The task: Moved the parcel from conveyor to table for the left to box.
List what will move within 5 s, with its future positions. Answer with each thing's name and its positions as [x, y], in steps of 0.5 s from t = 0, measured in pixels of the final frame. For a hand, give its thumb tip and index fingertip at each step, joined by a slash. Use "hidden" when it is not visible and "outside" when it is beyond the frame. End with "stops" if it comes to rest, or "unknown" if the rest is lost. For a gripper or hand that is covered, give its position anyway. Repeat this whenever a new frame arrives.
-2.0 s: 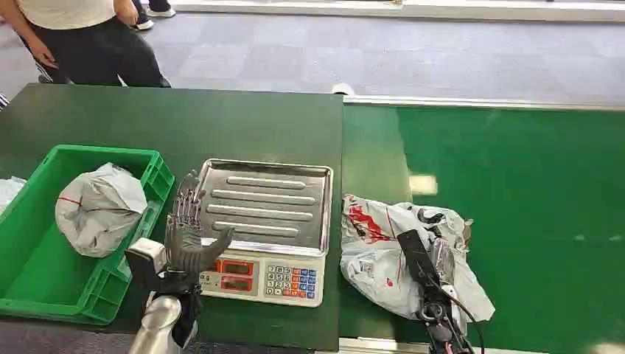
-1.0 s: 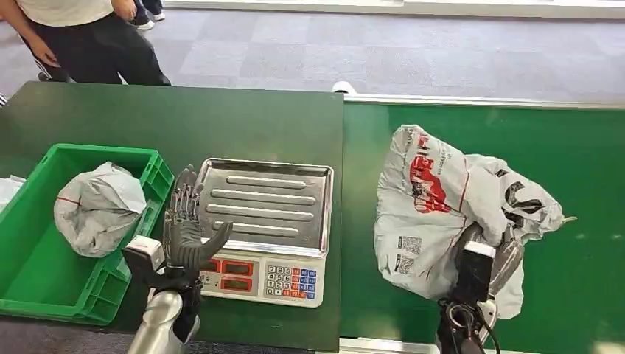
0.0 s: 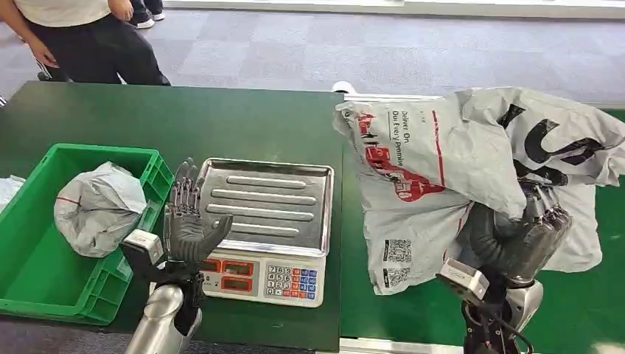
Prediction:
grey mailer parcel with black letters and red print: [472, 182] [411, 192] [356, 201] [322, 208] [289, 215] [292, 219] [288, 218] [289, 222] [290, 226] stops
grey mailer parcel with red print: hidden hidden hidden hidden [624, 292] [622, 295] [619, 297] [617, 298] [615, 299] [613, 299] [610, 300]
left robot hand: [231, 216]/[202, 179] [232, 217]/[204, 178] [229, 215]/[201, 177] [214, 199]/[181, 169] [199, 184]/[160, 162] [181, 181]/[139, 167] [182, 181]/[140, 168] [183, 181]/[141, 168] [184, 182]/[143, 168] [183, 183]/[142, 169] [178, 186]/[137, 173]
right robot hand: [483, 202]/[526, 187] [417, 204]/[435, 180] [358, 204]/[356, 174] [330, 200]/[328, 171] [302, 196]/[301, 168] [303, 206]/[301, 180] [300, 200]/[295, 175] [302, 206]/[290, 169] [305, 212]/[284, 163] [313, 209]/[302, 148] [329, 193]/[355, 120]

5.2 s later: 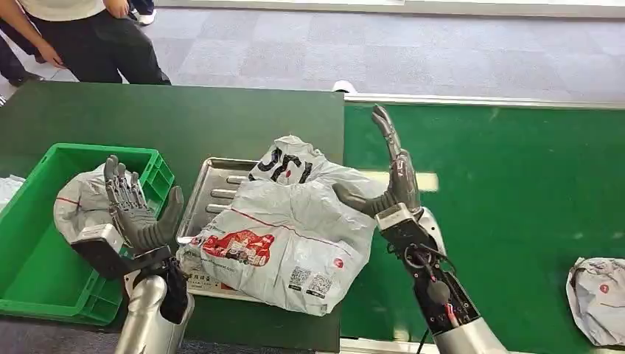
grey mailer parcel with black letters and red print: [290, 229] [290, 229] [290, 229] [291, 229] [292, 229] [294, 230] [298, 229] [301, 215] [302, 195] [262, 161] [146, 113]
grey mailer parcel with red print: [609, 300] [606, 300] [602, 300] [599, 299] [596, 298] [592, 298] [587, 298] [582, 298] [577, 297] [571, 296] [564, 296]
left robot hand: [177, 188]/[135, 174] [177, 190]/[135, 175] [193, 194]/[150, 169] [230, 214]/[201, 173] [274, 243]/[272, 186] [293, 258]/[302, 196] [293, 255]/[307, 212] [288, 238]/[294, 211] [278, 217]/[269, 197] [242, 197]/[231, 172] [183, 184]/[164, 155]
right robot hand: [335, 187]/[376, 109] [380, 190]/[436, 130] [406, 208]/[463, 167] [411, 219]/[466, 184] [408, 220]/[462, 183] [407, 221]/[459, 183] [410, 223]/[463, 186] [412, 223]/[466, 188] [413, 222]/[467, 188] [414, 221]/[468, 189] [419, 225]/[473, 195]
human hand on the left: [61, 61]/[63, 68] [61, 62]/[65, 70] [62, 63]/[66, 71] [60, 62]/[64, 71] [57, 60]/[60, 69] [54, 51]/[56, 60] [68, 35]/[68, 45] [81, 24]/[80, 35] [87, 17]/[86, 28] [92, 22]/[94, 33] outside
human hand on the right: [127, 9]/[123, 18] [125, 11]/[122, 20] [124, 12]/[121, 21] [124, 13]/[121, 22] [124, 14]/[121, 22] [133, 15]/[135, 23] [158, 18]/[164, 25] [176, 21]/[181, 28] [184, 25]/[188, 32] [175, 20]/[180, 27] outside

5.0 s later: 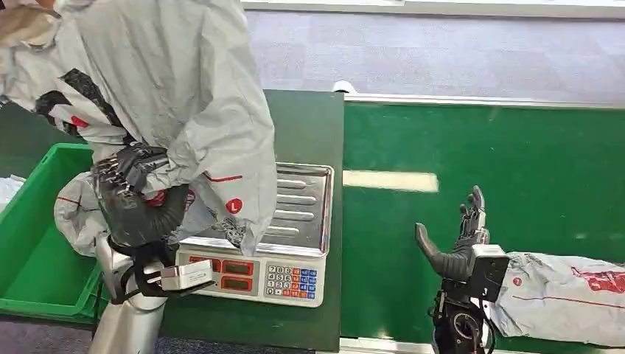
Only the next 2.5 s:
grey mailer parcel with black letters and red print: [146, 113] [66, 112] [55, 123] [47, 158] [50, 182] [55, 181]
grey mailer parcel with red print: [564, 296] [559, 296] [554, 296] [550, 296] [547, 297] [544, 298]
left robot hand: [183, 184]/[164, 155] [94, 167]/[68, 147] [81, 171]/[59, 152] [65, 185]/[46, 168] [68, 194]/[50, 176] [79, 189]/[56, 170]
human hand on the left: outside outside outside [72, 36]/[70, 44] [91, 14]/[87, 20] outside
human hand on the right: outside [152, 8]/[148, 16] [135, 13]/[131, 22] [127, 15]/[123, 24] outside outside

